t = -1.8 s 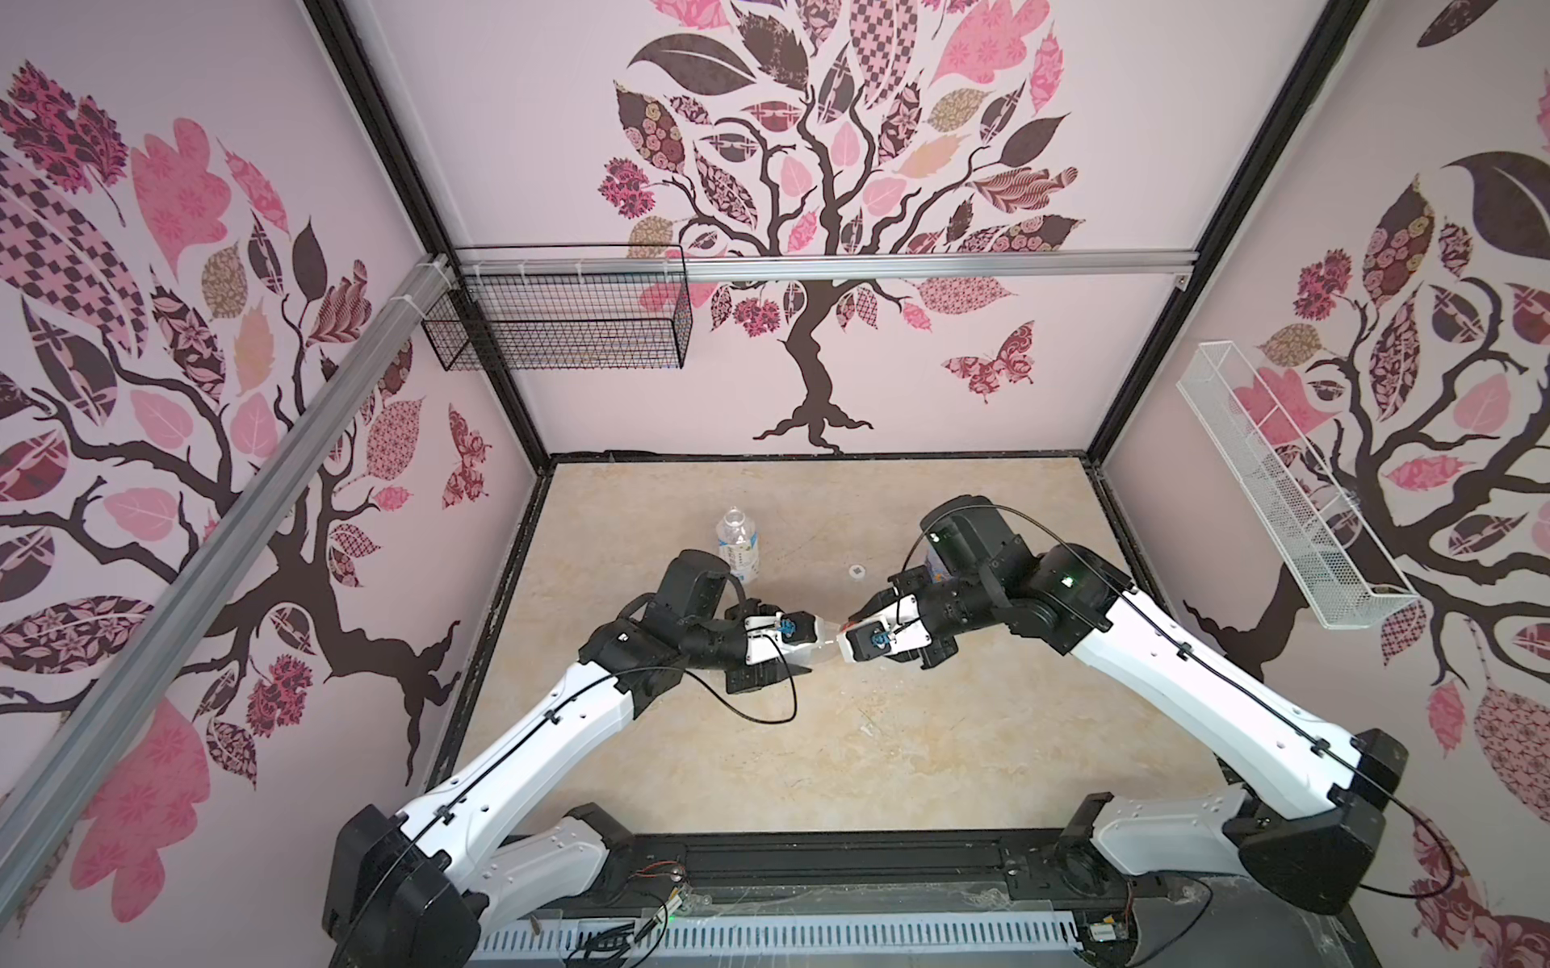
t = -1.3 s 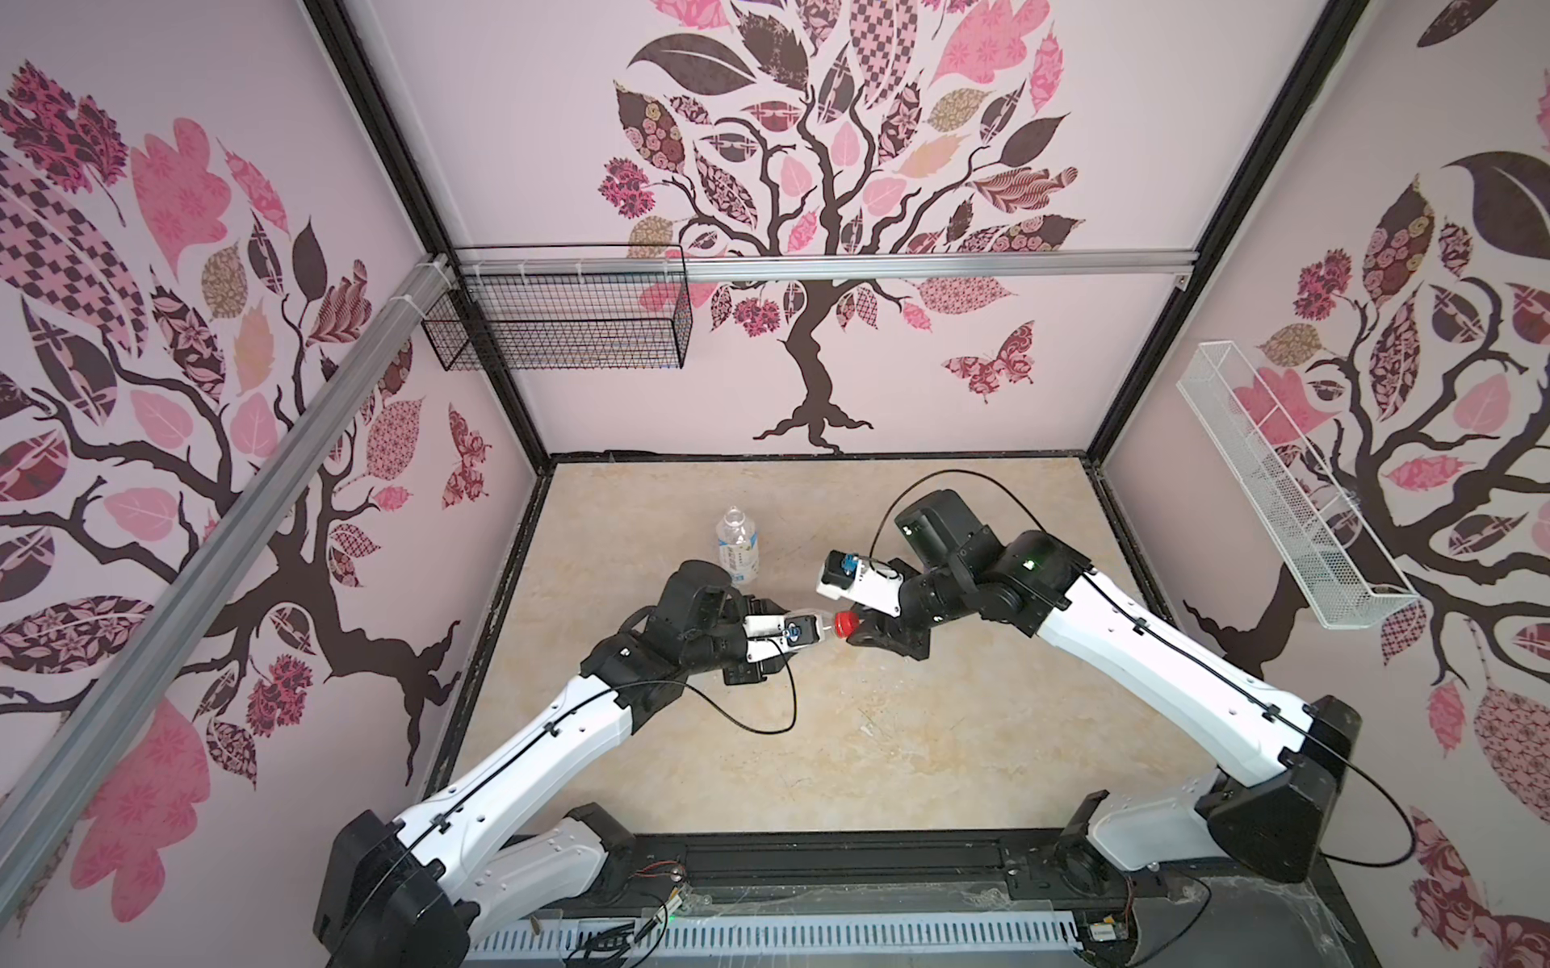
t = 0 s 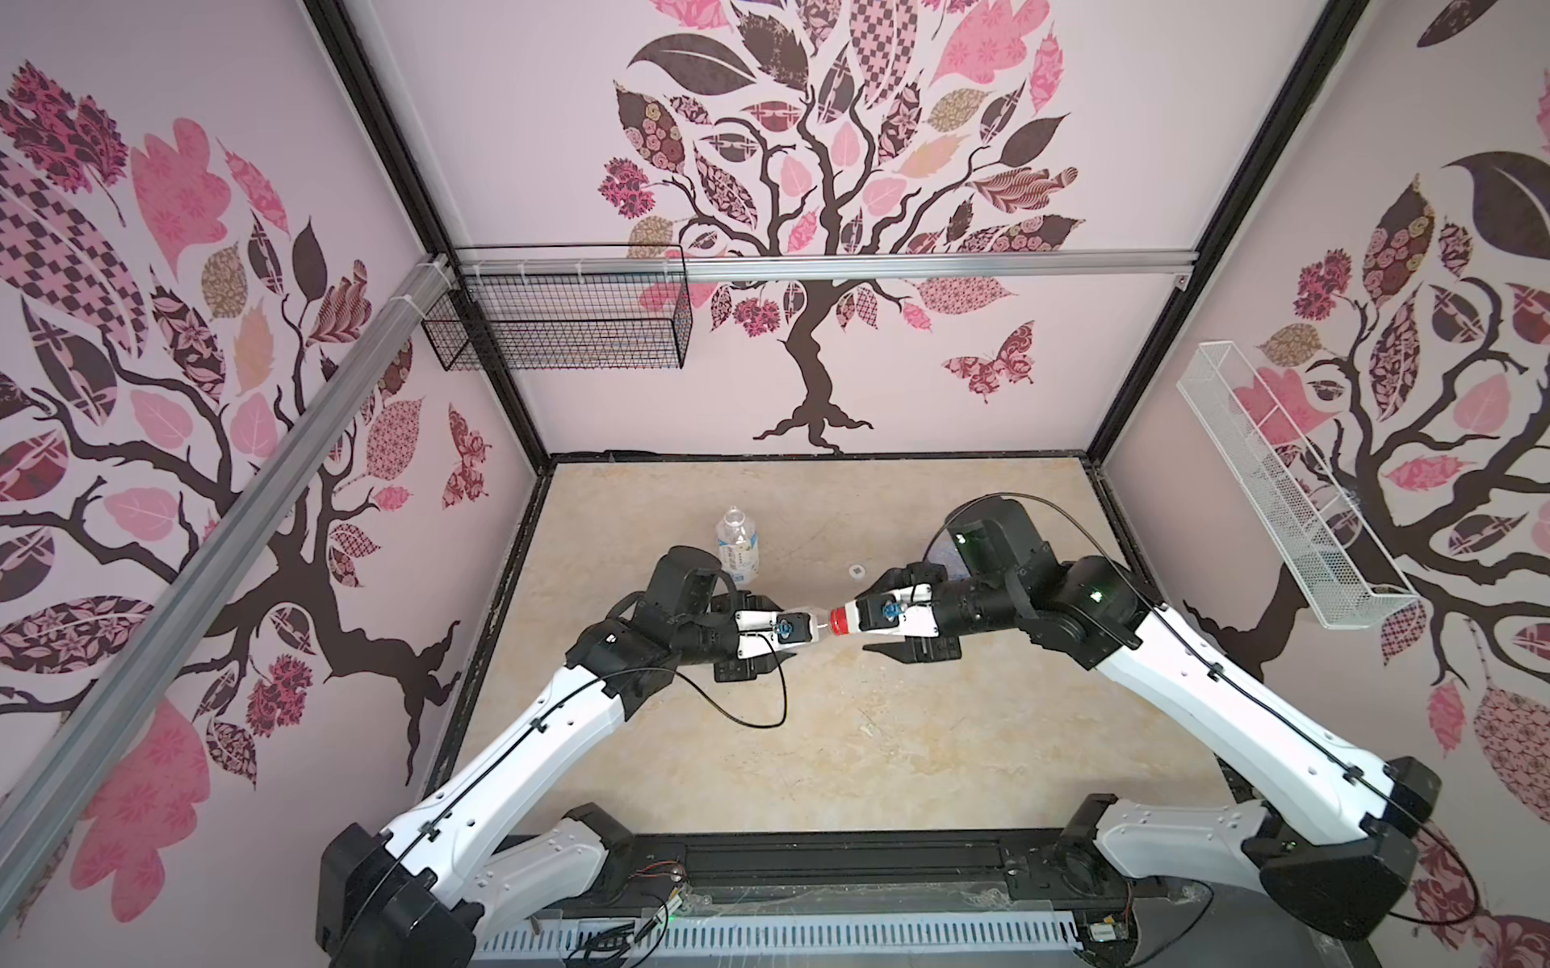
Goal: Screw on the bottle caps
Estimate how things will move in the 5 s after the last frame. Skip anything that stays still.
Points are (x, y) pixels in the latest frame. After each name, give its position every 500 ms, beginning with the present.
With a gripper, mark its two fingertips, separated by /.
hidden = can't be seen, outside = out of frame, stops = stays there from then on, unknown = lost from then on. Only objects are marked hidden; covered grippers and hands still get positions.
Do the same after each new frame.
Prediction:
robot's right gripper: (867, 645)/(860, 599) (856, 644)/(845, 607) (854, 644)/(844, 615) (844, 637)/(842, 613) (821, 601)/(833, 597) (819, 579)/(837, 594) (873, 626)/(879, 577) (847, 647)/(837, 612) (847, 647)/(838, 620) (842, 645)/(836, 620) (826, 634)/(827, 634)

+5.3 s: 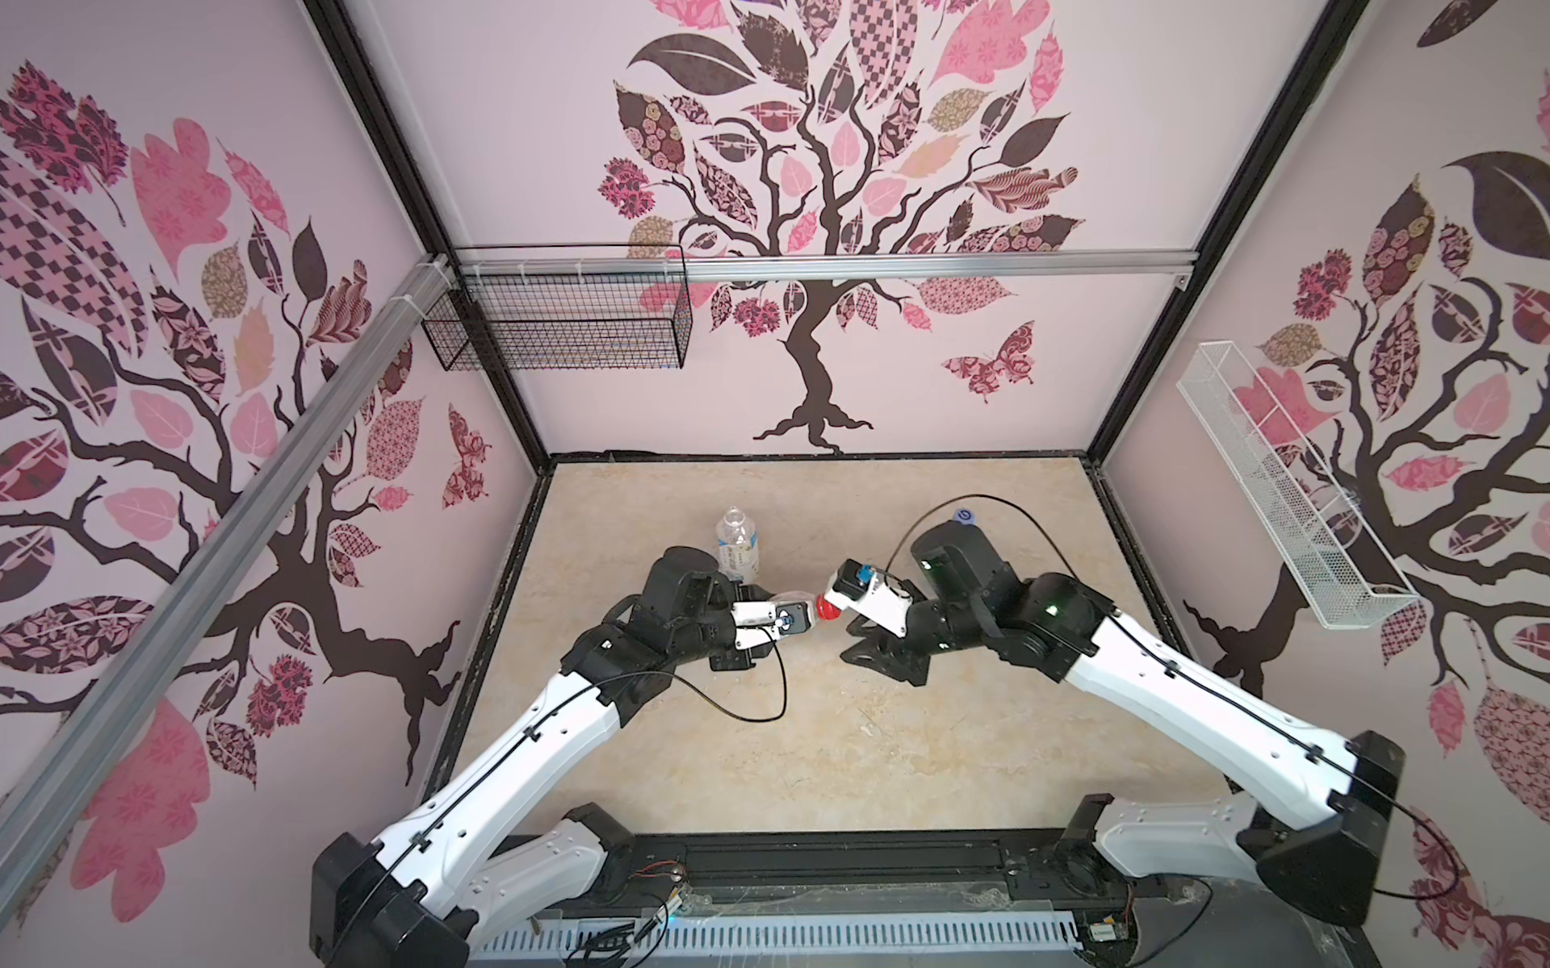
red-labelled clear bottle: (753, 622) (756, 626) (760, 631) (762, 636) (763, 638) (767, 633) (777, 626) (884, 611) (981, 586) (965, 594) (953, 598)
robot's left gripper: (777, 598)/(781, 628) (789, 617)/(791, 649) (789, 623)/(791, 655) (779, 620)/(783, 651) (790, 609)/(796, 639) (794, 610)/(801, 640) (799, 599)/(809, 632) (776, 593)/(803, 660) (703, 574)/(758, 608) stops
robot's right gripper: (843, 656)/(849, 631) (844, 650)/(839, 607) (834, 644)/(828, 619) (818, 632)/(821, 610) (818, 591)/(830, 576) (821, 604)/(847, 583) (825, 605)/(839, 598) (912, 587)/(929, 579) (1008, 563)/(1028, 560) (976, 571)/(995, 567) (959, 568)/(982, 561)

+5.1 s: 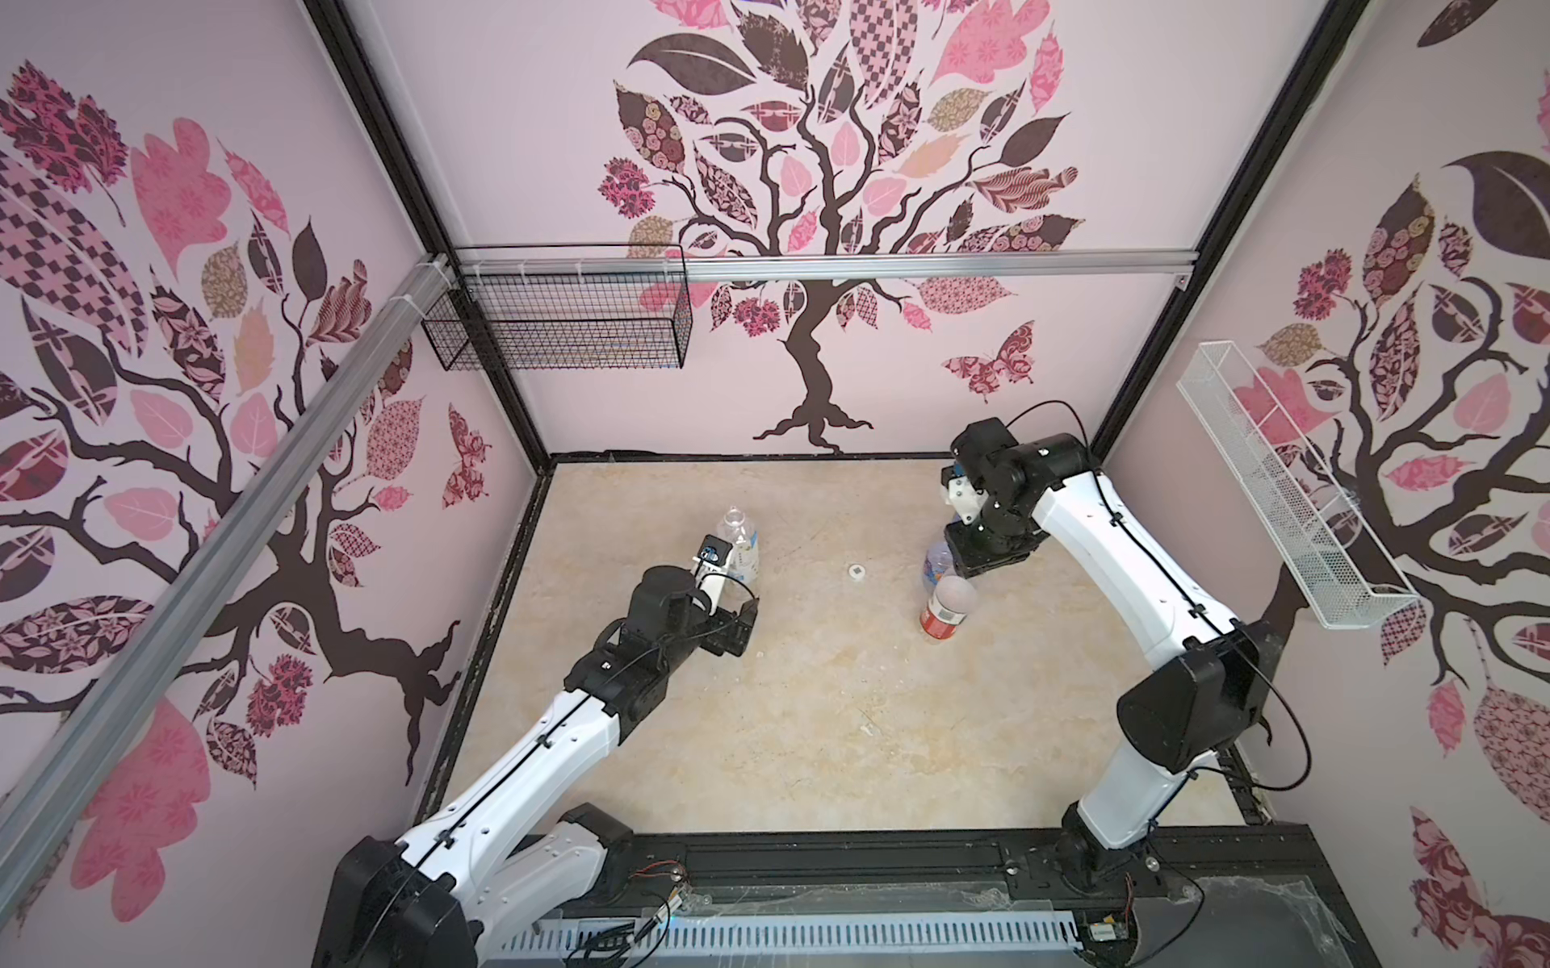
red-labelled clear bottle: (952, 598) (981, 648) (970, 666) (937, 638) (918, 611) (916, 611) (918, 628) (907, 644) (903, 650) (916, 636) (941, 611)
red bottle cap: hidden (1039, 738) (1029, 693) (1000, 628) hidden hidden (988, 627) hidden hidden hidden hidden
robot's left gripper: (698, 574)/(755, 601) (699, 577)/(755, 604) (706, 578)/(761, 609) (716, 582)/(767, 617) (726, 590)/(774, 629) (827, 578)/(853, 632) (876, 595)/(885, 641) (878, 629)/(882, 659) (860, 646)/(867, 677) (863, 642)/(873, 673) (841, 618)/(868, 675)
robot's right gripper: (959, 570)/(986, 561) (960, 575)/(988, 566) (996, 636)/(1041, 640) (966, 650)/(1013, 674) (958, 597)/(994, 646) (961, 595)/(999, 641) (975, 612)/(1019, 653) (975, 623)/(1018, 663) (952, 621)/(975, 666) (933, 609)/(948, 638) (929, 593)/(945, 602)

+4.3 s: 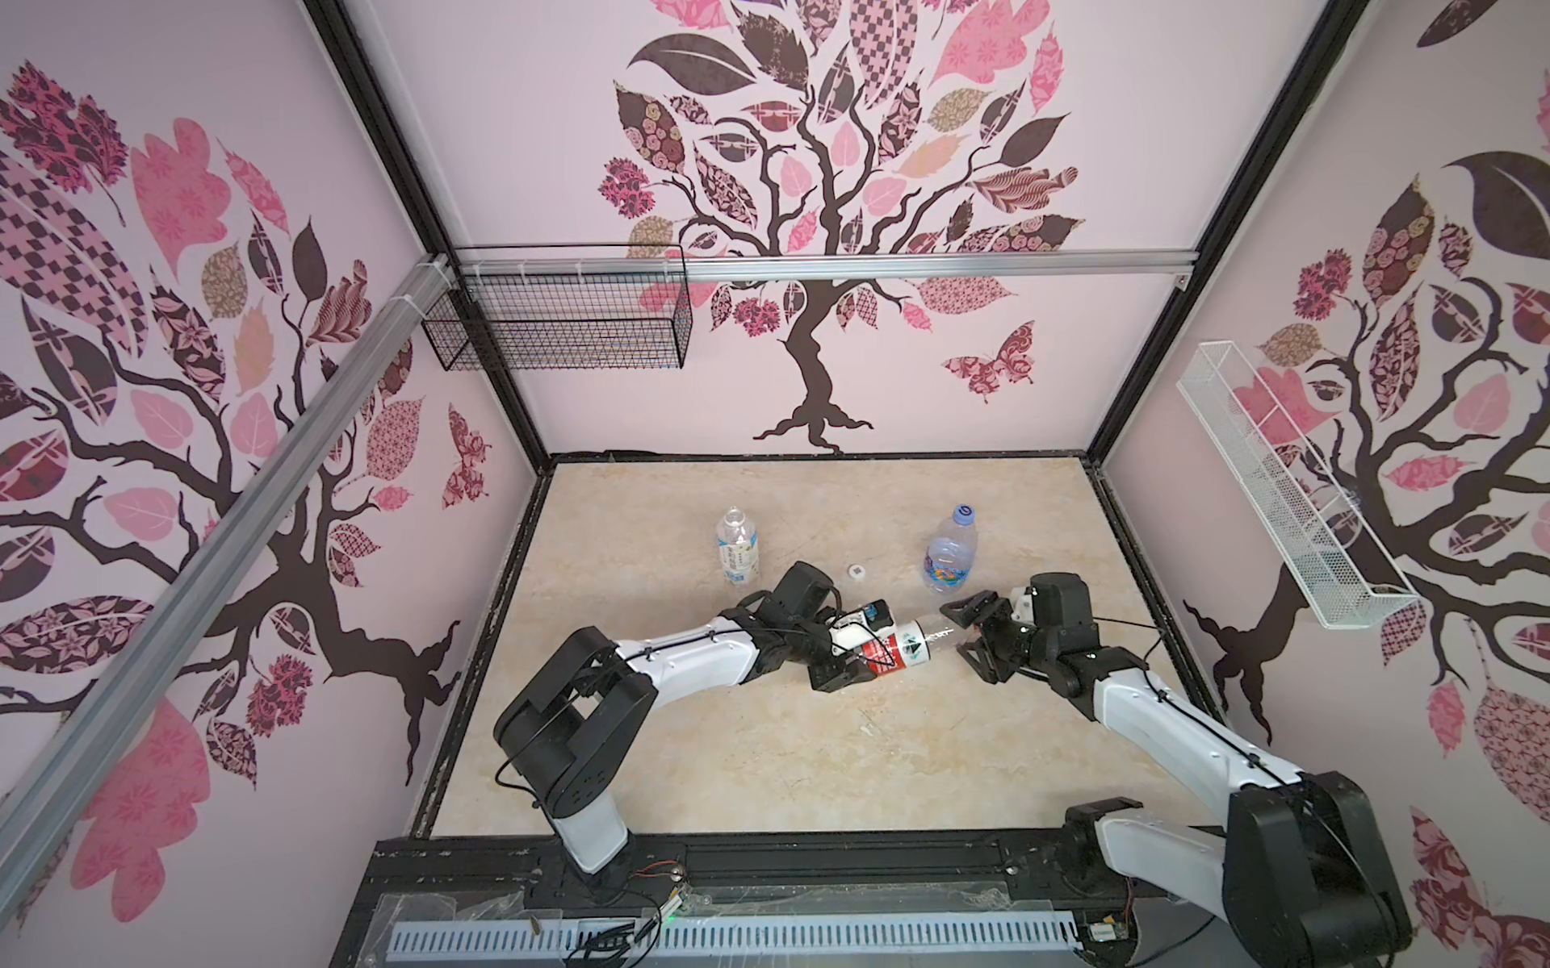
red-labelled clear bottle: (906, 646) (931, 621) (957, 595) (986, 564) (1007, 540) stops
red bottle cap: hidden hidden (1003, 547) hidden hidden hidden hidden hidden hidden (1024, 494) (1024, 494)
robot's left gripper: (863, 642)/(872, 673) (856, 625)/(876, 679) (762, 584)/(808, 623) (696, 585)/(751, 602) (691, 588)/(747, 605) (695, 591)/(750, 608) (695, 591)/(751, 608) (696, 591)/(751, 609) (698, 591)/(753, 609) (687, 588)/(744, 605) (699, 562)/(751, 579)
robot's right gripper: (942, 608)/(957, 645) (933, 600)/(945, 616) (962, 569)/(988, 568) (1027, 531)/(1059, 533) (998, 506)/(1030, 502) (991, 515)/(1032, 510) (998, 521)/(1043, 518) (996, 520)/(1047, 517) (995, 520)/(1050, 516) (1018, 503)/(1085, 503) (1017, 503)/(1084, 499)

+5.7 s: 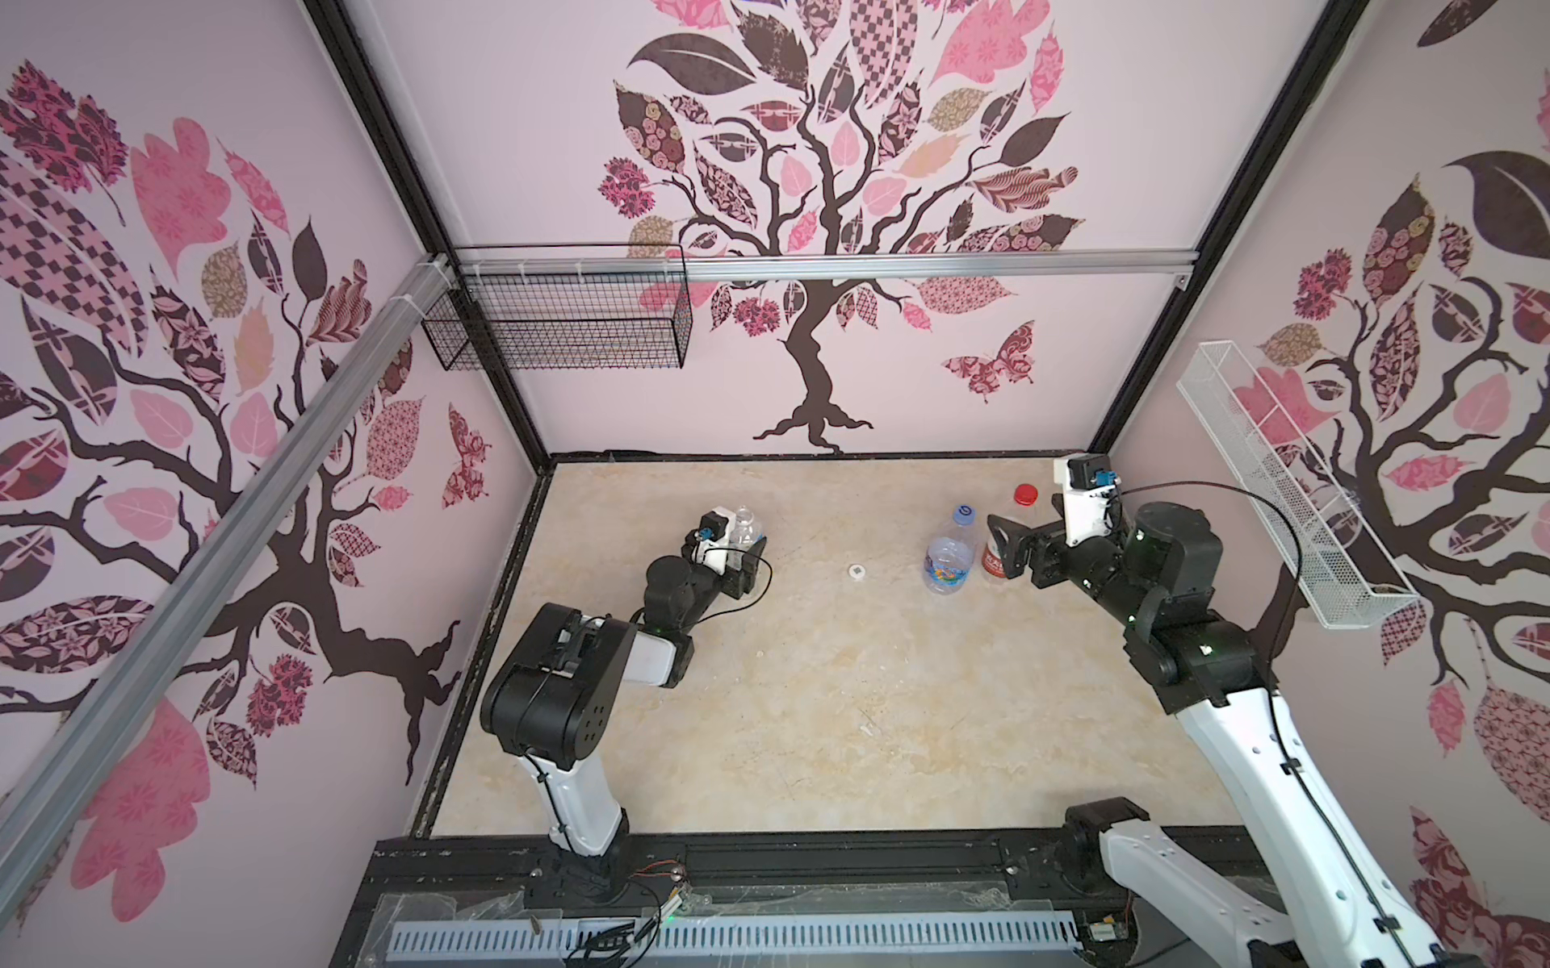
small clear bottle: (739, 544) (731, 557) (731, 585) (744, 607) (751, 620) (751, 620) (751, 620) (752, 621) (753, 622) (765, 634) (773, 642)
white bottle cap: (855, 571) (855, 571) (855, 572) (855, 574) (856, 582) (868, 621) (884, 668) hidden hidden hidden hidden
robot's left gripper: (725, 521)/(760, 538) (723, 531)/(753, 553) (736, 573)/(761, 605) (753, 600)/(774, 632) (755, 602)/(776, 634) (754, 601)/(775, 633) (756, 601)/(777, 634) (757, 602)/(778, 634) (757, 604)/(778, 636) (767, 611)/(786, 644) (787, 614)/(799, 654)
robot's right gripper: (989, 518)/(1052, 498) (893, 542)/(938, 506) (847, 571)/(874, 551) (849, 574)/(871, 562) (843, 572)/(862, 565) (866, 636)/(882, 628) (870, 667)/(895, 654) (879, 674)/(901, 662) (880, 673)/(898, 663) (878, 658)/(892, 650) (838, 633)/(849, 620)

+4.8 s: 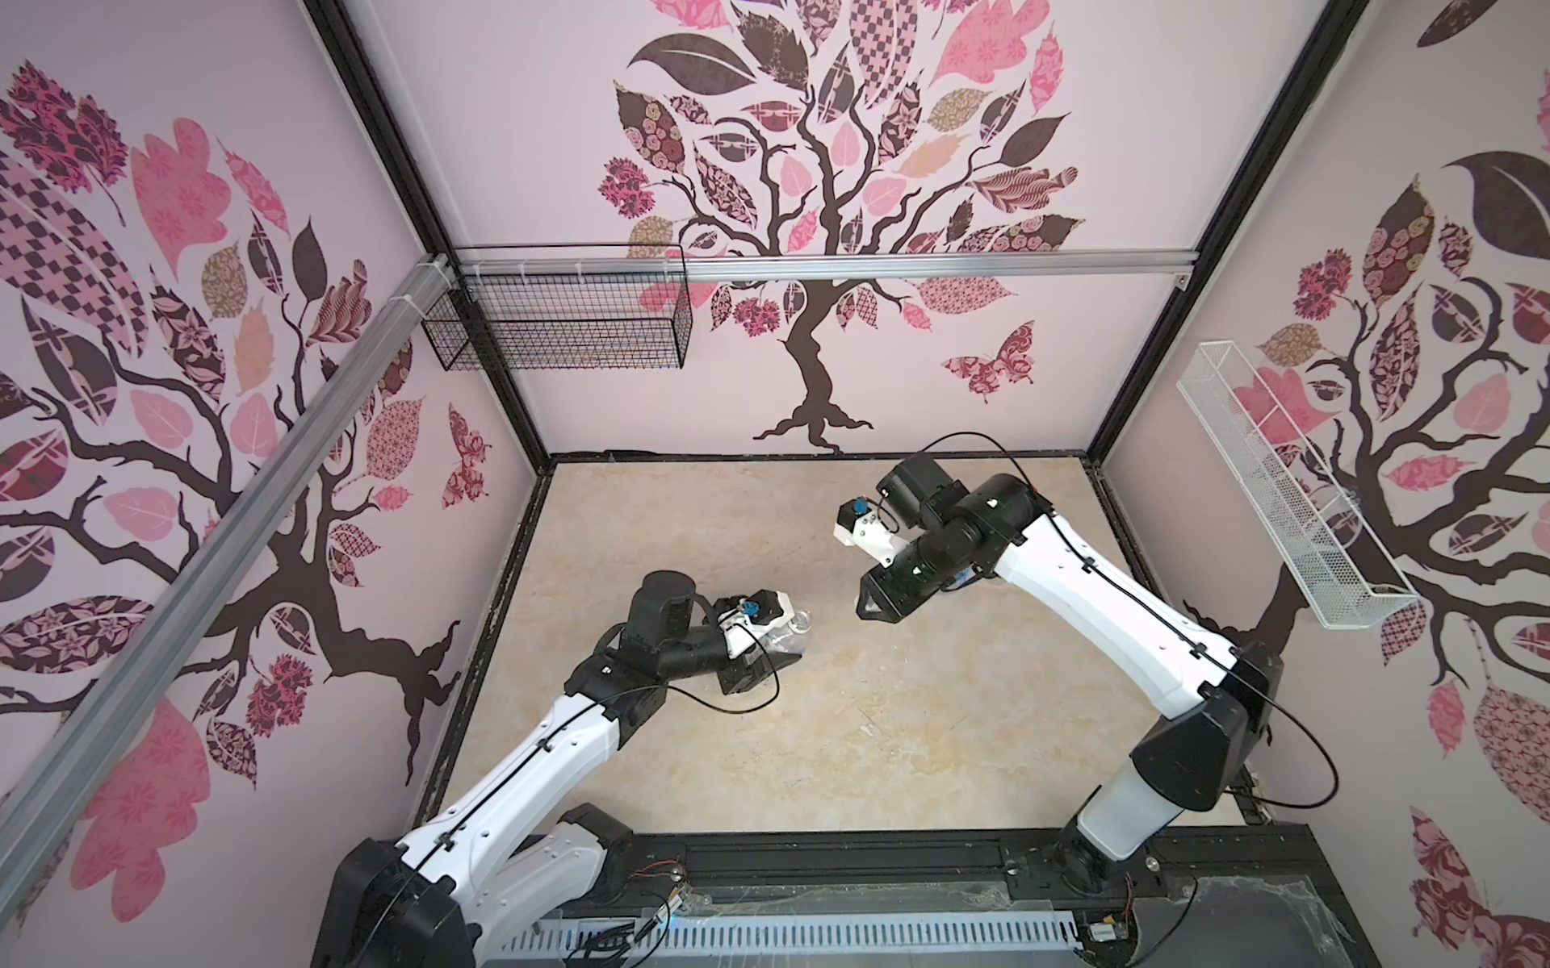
robot's right gripper: (860, 615)/(873, 605) (826, 641)/(837, 627) (812, 640)/(823, 626) (814, 643)/(824, 629) (813, 651)/(822, 637) (807, 645)/(818, 635) (811, 642)/(822, 630) (812, 646)/(821, 633) (807, 638)/(818, 627) (800, 631)/(813, 626) (806, 619)/(821, 630)

